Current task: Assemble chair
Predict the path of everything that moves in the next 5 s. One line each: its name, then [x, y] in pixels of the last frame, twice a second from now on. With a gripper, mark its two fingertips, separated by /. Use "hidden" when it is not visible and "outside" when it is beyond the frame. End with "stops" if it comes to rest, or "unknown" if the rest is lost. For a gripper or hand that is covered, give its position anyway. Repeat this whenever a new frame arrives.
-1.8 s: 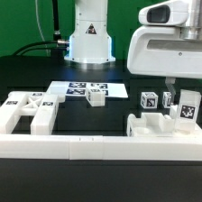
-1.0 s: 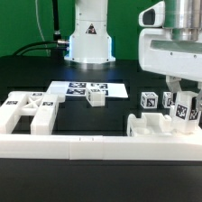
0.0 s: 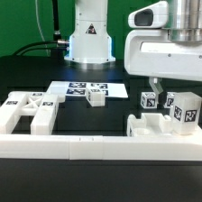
gripper: [168, 103]/outside [165, 105]/outside [175, 105]/[199, 104] [178, 105]/[197, 105] [180, 103]/[198, 106] [184, 103]/[195, 108] [180, 103]/[196, 110] [169, 103]/outside [170, 106]/outside [170, 108]/outside [180, 108]/[198, 108]

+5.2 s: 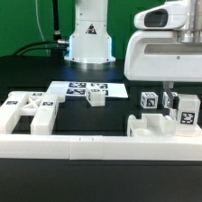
white chair leg: [187, 117] [185, 117] [186, 118] [186, 118] [186, 118] [186, 118] [186, 118] [185, 118] [184, 118] [184, 117] [182, 116]
gripper: [179, 108]/[197, 108] [179, 107]/[196, 110] [183, 106]/[193, 110] [174, 104]/[199, 114] [166, 105]/outside [168, 107]/outside [172, 108]/outside [178, 108]/[197, 109] [178, 107]/[194, 110] [180, 105]/[191, 109] [182, 105]/[186, 109]

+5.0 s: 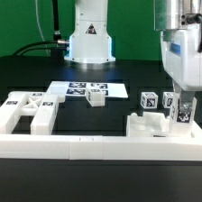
gripper: [182, 105]/[186, 109] [178, 99]/[199, 106] [173, 96]/outside [164, 80]/outside [153, 65]/[195, 61] [128, 78]/[166, 78] [120, 83]/[156, 84] [97, 84]/[129, 87] [104, 89]/[135, 89] [112, 91]/[141, 87] [112, 92]/[141, 88]

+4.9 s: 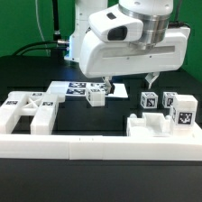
white chair leg: [95, 96] [95, 96] [95, 96] [95, 96] [95, 96] [95, 96] [96, 96] [97, 89] [97, 81] [100, 78] [105, 80]
gripper: [113, 92]/[142, 88] [96, 90]/[125, 86] [92, 88]/[121, 84] [82, 81]/[109, 79] [81, 87]/[110, 87] [80, 95]/[107, 95] [90, 97]/[106, 97] [94, 94]/[106, 94] [92, 79]/[105, 79] [93, 83]/[107, 83] [102, 72]/[116, 73]

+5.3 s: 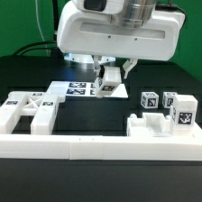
white chair leg: [108, 82] [121, 84] [122, 87] [124, 90] [137, 96] [149, 103] [150, 104] [146, 106] [146, 108] [145, 110] [144, 110]
gripper: [102, 76]/[118, 77] [115, 74]/[131, 75] [109, 74]/[126, 76] [116, 75]/[135, 76] [135, 83]/[153, 84] [141, 88]/[160, 89] [142, 89]/[160, 90] [139, 91]/[157, 92] [139, 94]/[157, 95] [138, 96]/[156, 97] [121, 90]/[161, 93]

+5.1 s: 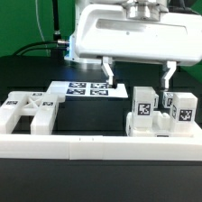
gripper: [117, 86]/[157, 89] [113, 81]/[155, 83] [121, 86]/[162, 87] [121, 94]/[161, 94] [132, 94]/[150, 94] [135, 93]/[153, 95] [141, 92]/[155, 97] [142, 93]/[155, 97] [129, 91]/[166, 99] [120, 94]/[162, 97] [121, 97]/[161, 97]

